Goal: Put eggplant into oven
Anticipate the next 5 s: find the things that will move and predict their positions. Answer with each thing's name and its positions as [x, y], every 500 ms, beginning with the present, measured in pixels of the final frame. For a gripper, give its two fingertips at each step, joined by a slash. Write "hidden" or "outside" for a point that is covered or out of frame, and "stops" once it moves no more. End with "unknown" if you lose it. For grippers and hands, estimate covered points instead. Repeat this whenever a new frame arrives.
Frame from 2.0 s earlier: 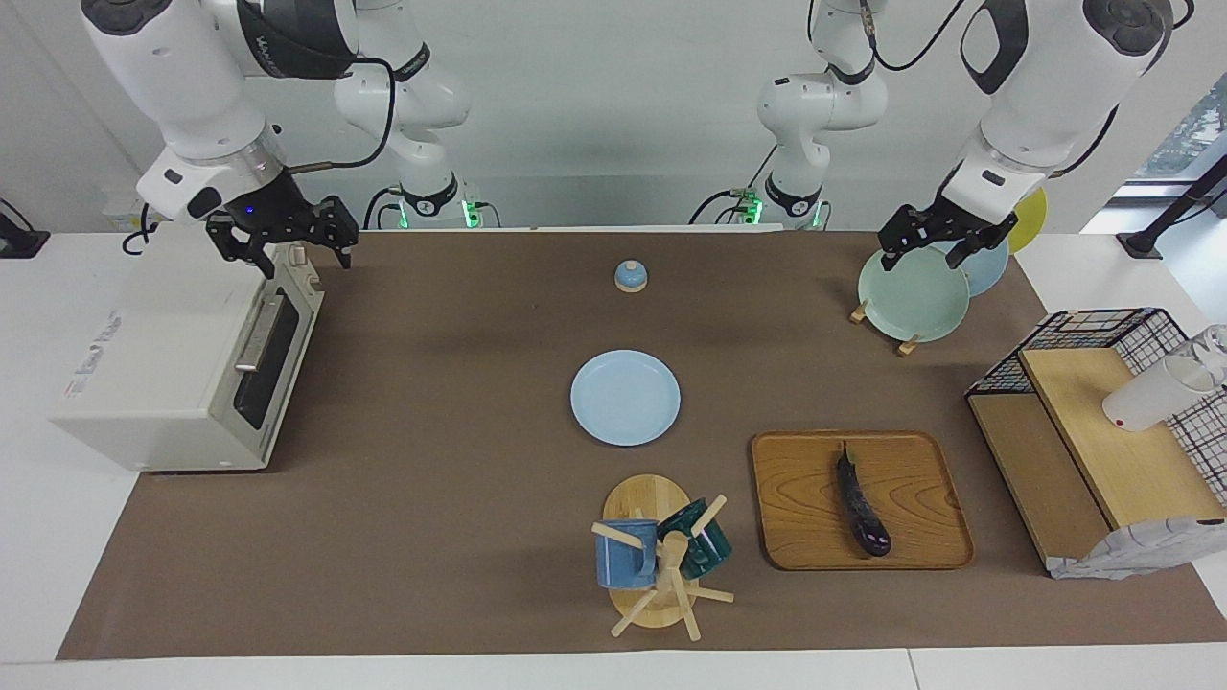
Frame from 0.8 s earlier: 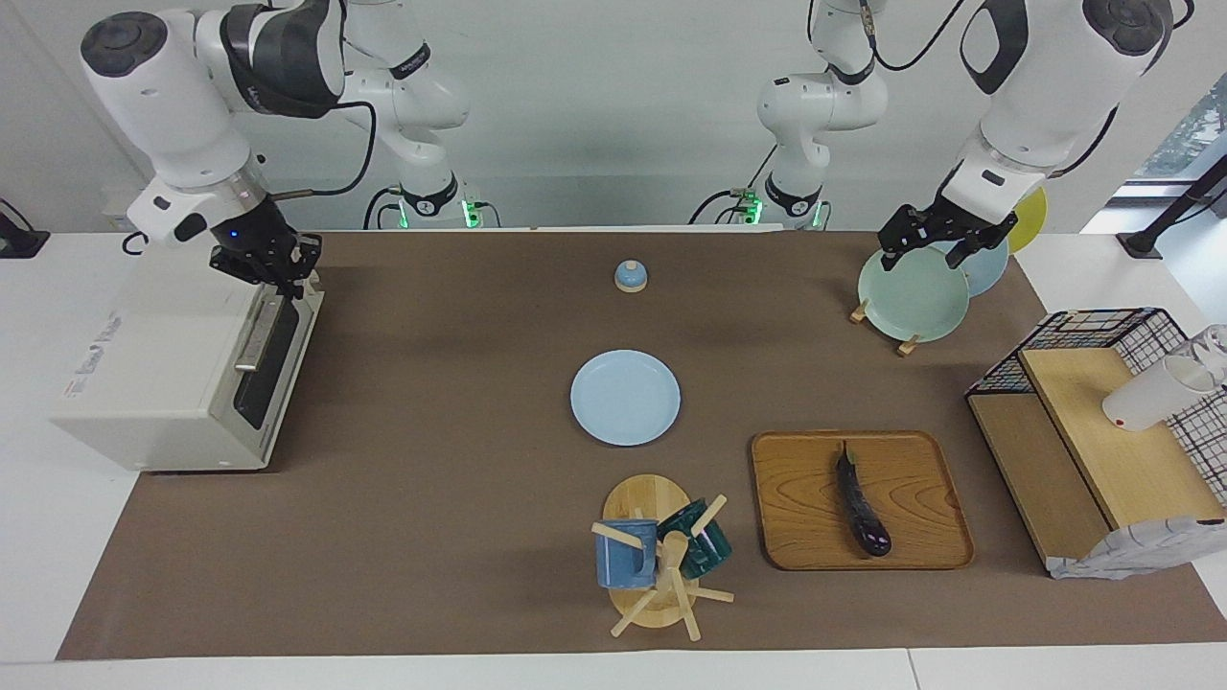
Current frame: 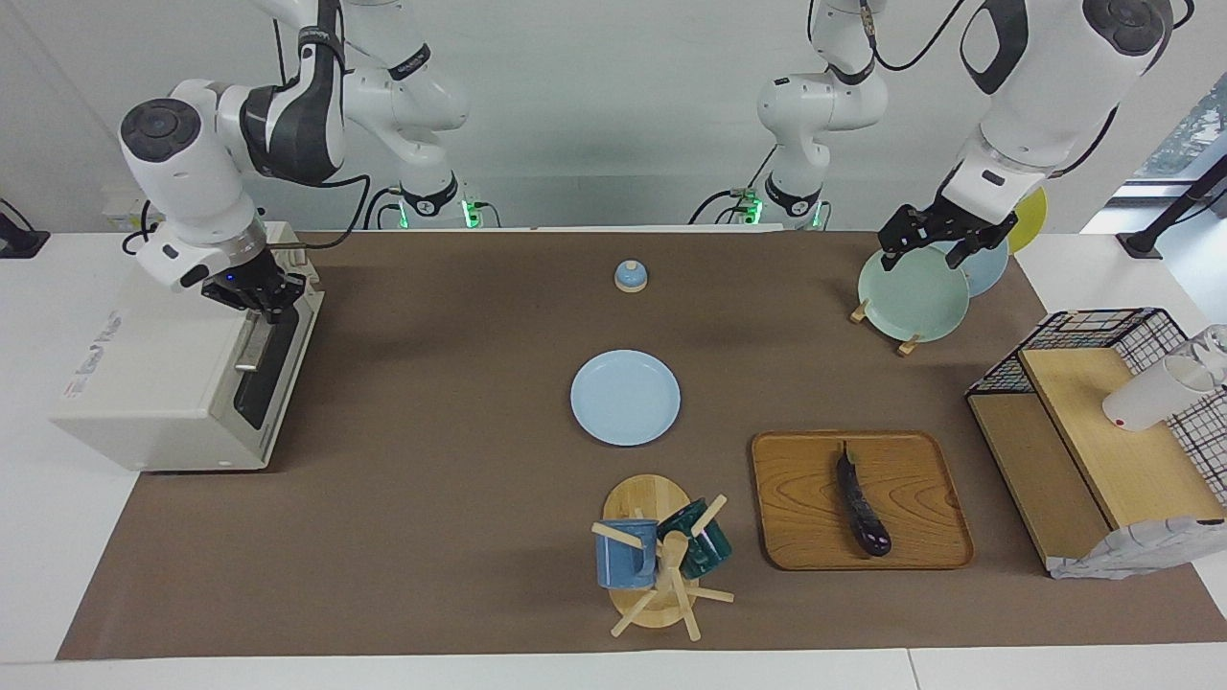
dark purple eggplant: [861, 504] [861, 504] [861, 504] [861, 504] [861, 504] [861, 504] [861, 504] [861, 504] [861, 502] [808, 444] [662, 391]
oven door with glass window: [272, 360] [273, 361] [296, 371] [322, 383] [334, 388] stops
left gripper: [272, 322]/[286, 316] [276, 326]/[290, 320] [324, 346]/[337, 341] [369, 375]/[381, 369] [385, 388]/[396, 383] [394, 382]/[407, 376] [416, 368]/[433, 364] [412, 355]/[430, 353] [384, 305]/[408, 303] [354, 287]/[406, 285] [327, 276]/[399, 275]
right gripper: [886, 268]/[953, 266] [886, 268]/[953, 266] [886, 268]/[953, 266] [885, 275]/[952, 273] [879, 319]/[945, 317] [856, 431]/[914, 428] [834, 481]/[883, 485] [827, 487]/[864, 491] [838, 482]/[859, 483] [788, 421]/[809, 421] [646, 372]/[667, 372]

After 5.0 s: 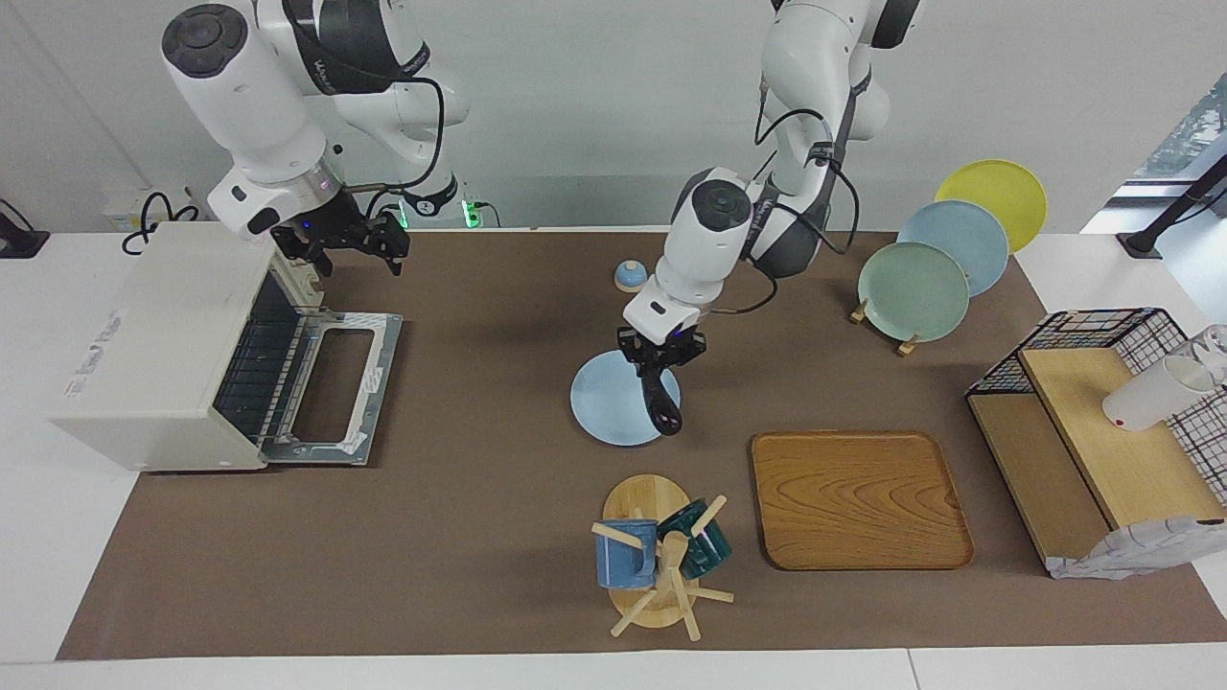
dark purple eggplant: [656, 389] [629, 391] [630, 397] [631, 399] [631, 399] [627, 397] [627, 397] [627, 397] [623, 394] [593, 374] [530, 361]
light blue plate: [625, 397] [625, 397] [625, 397] [625, 397] [625, 397] [625, 397] [625, 397] [625, 397] [621, 395] [606, 381] [547, 372]
left gripper: [326, 276]/[399, 274] [325, 274]/[396, 272] [337, 281]/[410, 275] [478, 295]/[548, 289] [630, 352]/[692, 352] [652, 384]/[695, 383] [654, 385]/[685, 381] [656, 383]/[678, 380] [657, 382]/[673, 378] [650, 367]/[662, 367] [599, 359]/[609, 361]
right gripper: [640, 370]/[661, 370] [617, 377]/[640, 377] [655, 369]/[709, 370] [796, 358]/[859, 358] [868, 305]/[937, 305] [871, 288]/[938, 288] [882, 271]/[949, 271] stops

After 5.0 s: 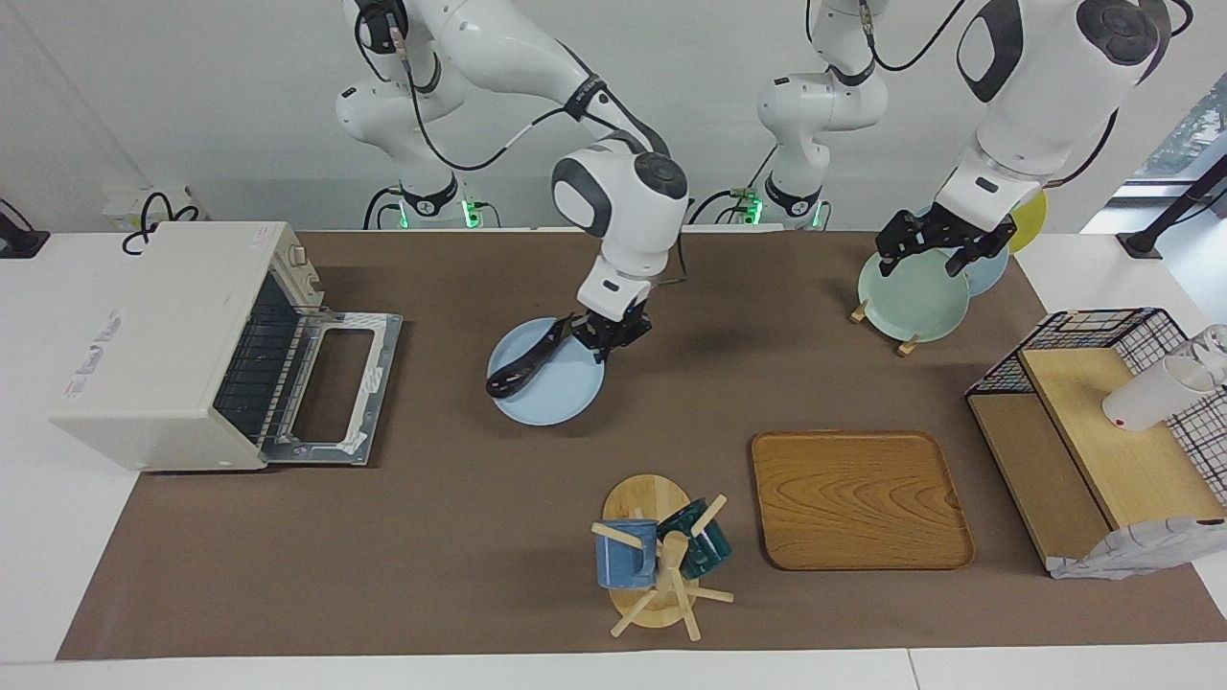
dark purple eggplant: [527, 360] [366, 357] [277, 369] [263, 367] [252, 365] [257, 366] [257, 366] [257, 366] [257, 366] [250, 365] [236, 364]
light blue plate: [544, 372] [389, 363] [300, 368] [283, 363] [268, 358] [274, 358] [274, 358] [274, 358] [274, 358] [269, 357] [257, 355]
left gripper: [596, 358]/[606, 360] [442, 348]/[452, 351] [352, 352]/[363, 351] [333, 352]/[345, 349] [316, 351]/[329, 347] [329, 343]/[363, 341] [382, 372]/[398, 372] [395, 385]/[406, 384] [390, 388]/[402, 386] [378, 387]/[389, 385] [355, 380]/[367, 379]

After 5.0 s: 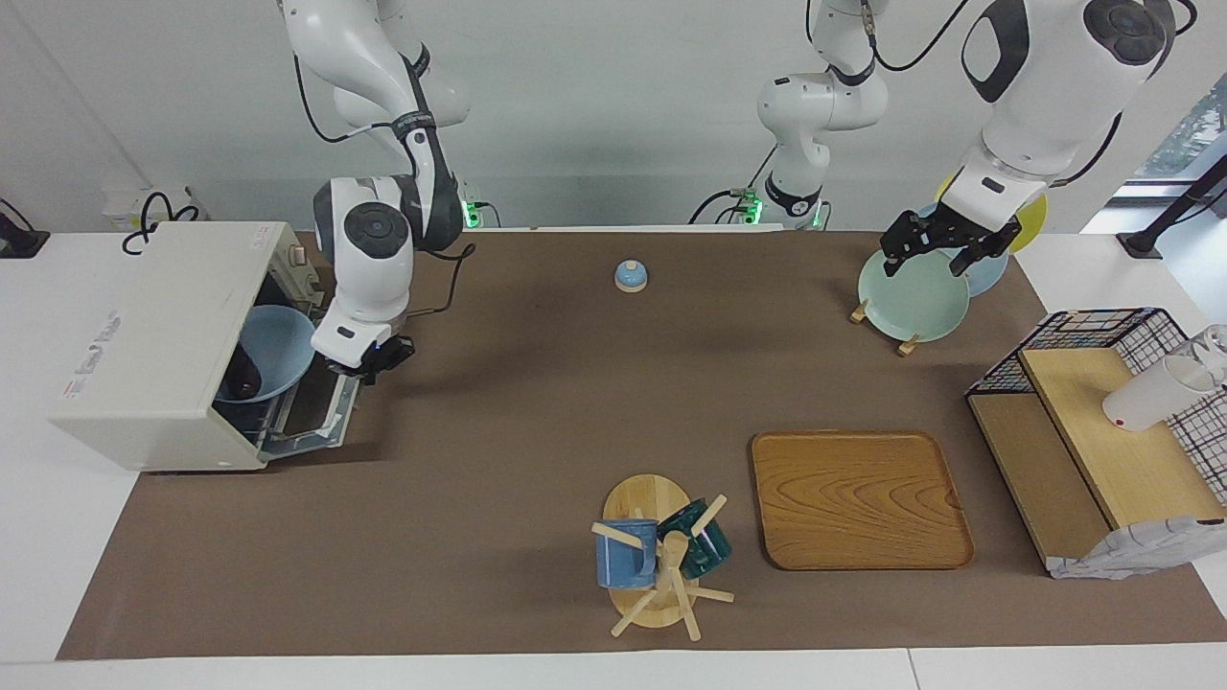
light blue plate: [259, 355] [236, 363] [227, 368] stops
oven door with glass window: [322, 381] [283, 366] [273, 360] stops
left gripper: [362, 383]/[374, 381] [286, 353]/[298, 351] [260, 323]/[275, 319] [247, 297]/[293, 290] [243, 291]/[320, 277] [250, 285]/[330, 272] [247, 284]/[327, 273] stops

